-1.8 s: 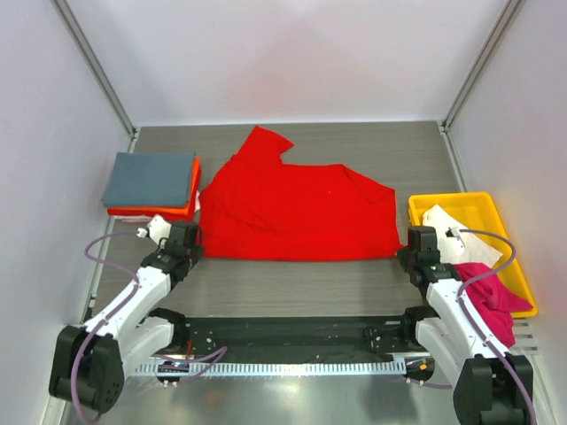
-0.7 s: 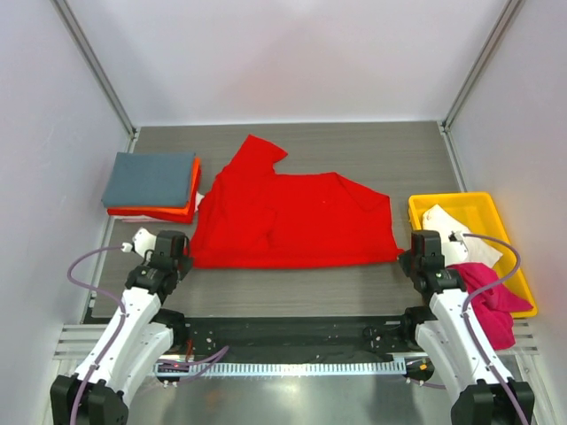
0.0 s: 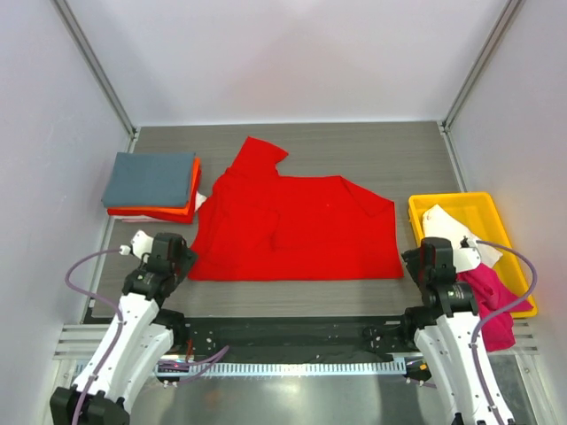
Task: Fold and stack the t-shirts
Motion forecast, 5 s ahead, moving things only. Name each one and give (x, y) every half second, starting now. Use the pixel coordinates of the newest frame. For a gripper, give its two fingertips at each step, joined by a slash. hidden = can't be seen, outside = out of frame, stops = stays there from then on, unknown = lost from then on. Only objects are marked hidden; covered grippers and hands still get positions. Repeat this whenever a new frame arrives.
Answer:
robot's left gripper: (180, 272)/(192, 254) (197, 226)/(213, 210) (208, 215)/(223, 200) (209, 213)/(225, 199) (208, 213)/(224, 198) (209, 206)/(225, 191) (228, 149)/(243, 139) (232, 148)/(246, 138) (240, 149)/(249, 142) (246, 147)/(249, 145) (247, 148)/(247, 148)
robot's right gripper: (406, 252)/(414, 266) (385, 217)/(392, 224) (374, 212)/(380, 217) (372, 210)/(378, 216) (372, 207)/(375, 210) (373, 204)/(373, 204) (369, 203)/(369, 203) (368, 201)/(368, 201) (367, 200)/(367, 200) stops

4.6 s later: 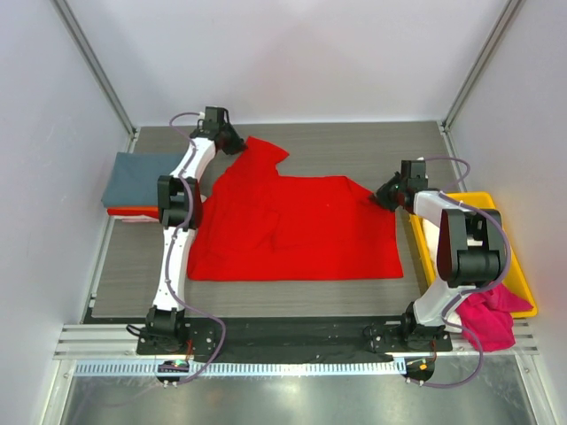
red t-shirt: (290, 222) (290, 222) (291, 224) (293, 227) (294, 229) (295, 236) (295, 240) stops
robot's left gripper: (247, 147)/(248, 146) (247, 149)/(247, 149) (241, 147)/(241, 147) (234, 152)/(234, 152) (232, 165)/(232, 165) (217, 180)/(217, 180) (214, 205)/(214, 205) (208, 225)/(208, 225) (208, 243)/(208, 243) (212, 250)/(212, 250) (214, 251)/(214, 251)
robot's right gripper: (370, 198)/(370, 198) (371, 197)/(371, 197) (379, 198)/(379, 198) (383, 196)/(383, 196) (388, 196)/(388, 196) (392, 207)/(392, 207) (396, 215)/(396, 215) (393, 226)/(394, 227) (393, 229)/(393, 230) (394, 219)/(401, 228) (389, 220)/(393, 224)

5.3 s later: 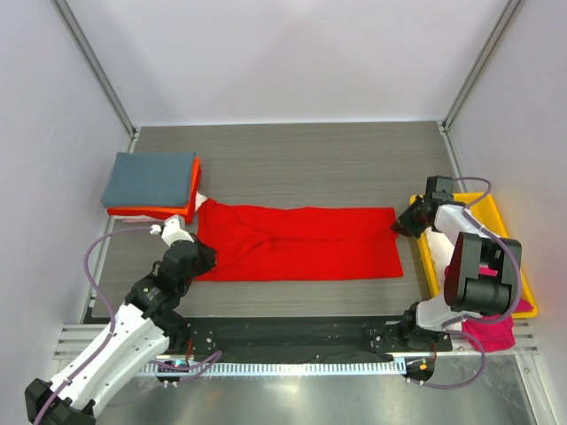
robot's left gripper: (213, 250)/(214, 250) (206, 226)/(220, 218) (206, 214)/(218, 207) (212, 214)/(221, 208) (205, 218)/(212, 212) (209, 204)/(220, 196) (218, 197)/(225, 192) (221, 201)/(221, 201) (225, 211)/(225, 211) stops
robot's right gripper: (392, 227)/(394, 229) (371, 210)/(374, 212) (349, 211)/(349, 211) (359, 214)/(359, 214) (377, 210)/(377, 210) (353, 198)/(362, 201) (264, 206)/(272, 205) (239, 215)/(246, 214) (236, 221)/(237, 221) (248, 233)/(248, 233) (263, 245)/(263, 245)

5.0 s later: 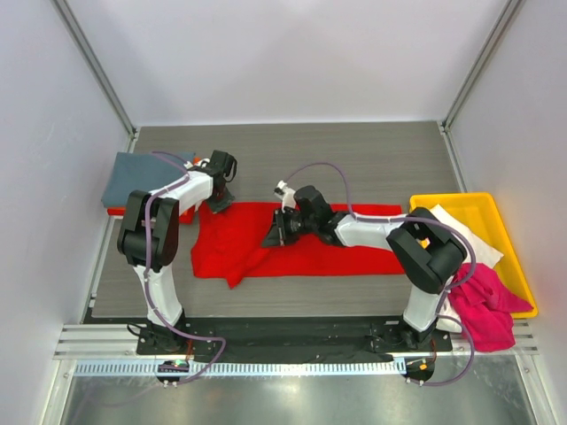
robot's left gripper: (223, 211)/(223, 211) (222, 211)/(222, 211) (223, 209)/(223, 209) (227, 225)/(227, 225) (232, 255)/(232, 255) (227, 276)/(228, 276) (224, 286)/(228, 284) (226, 287)/(232, 285) (233, 284)/(233, 284) (239, 284)/(239, 284) (237, 274)/(237, 274)
robot's right gripper: (263, 245)/(263, 245) (277, 268)/(282, 267) (274, 255)/(277, 254) (284, 268)/(285, 268) (271, 246)/(272, 246) (270, 249)/(270, 249) (269, 249)/(269, 250) (269, 250)/(269, 250) (268, 250)/(268, 250) (269, 251)/(272, 251) (271, 255)/(275, 255)

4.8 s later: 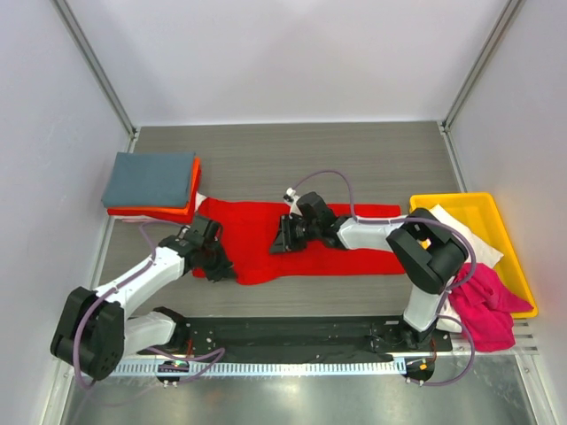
robot's left gripper: (237, 275)/(237, 275) (240, 270)/(240, 270) (242, 269)/(242, 269) (239, 265)/(239, 265) (238, 257)/(238, 257) (236, 248)/(236, 248) stops
robot's right gripper: (270, 252)/(274, 252) (275, 260)/(279, 260) (270, 265)/(274, 265) (267, 265)/(275, 264) (273, 260)/(281, 257) (276, 263)/(283, 258) (273, 269)/(280, 260) (269, 277)/(275, 263) (269, 275)/(274, 265) (272, 272)/(272, 271) (272, 270)/(272, 270)

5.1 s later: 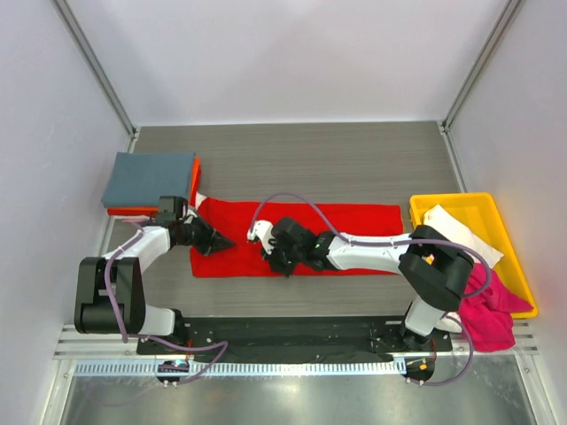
robot's left gripper: (235, 244)/(235, 244) (235, 245)/(235, 245) (232, 242)/(232, 242) (232, 243)/(232, 243) (229, 246)/(234, 234) (229, 233)/(234, 227) (240, 237)/(240, 237) (239, 253)/(239, 253) (231, 249)/(231, 249) (232, 222)/(232, 222) (232, 210)/(232, 210)
robot's right gripper: (272, 267)/(272, 267) (271, 261)/(271, 261) (275, 256)/(275, 256) (282, 250)/(282, 250) (282, 248)/(283, 247) (286, 233)/(287, 233) (274, 249)/(274, 249) (276, 256)/(276, 256) (289, 238)/(289, 238) (342, 232)/(342, 232) (369, 247)/(369, 247)

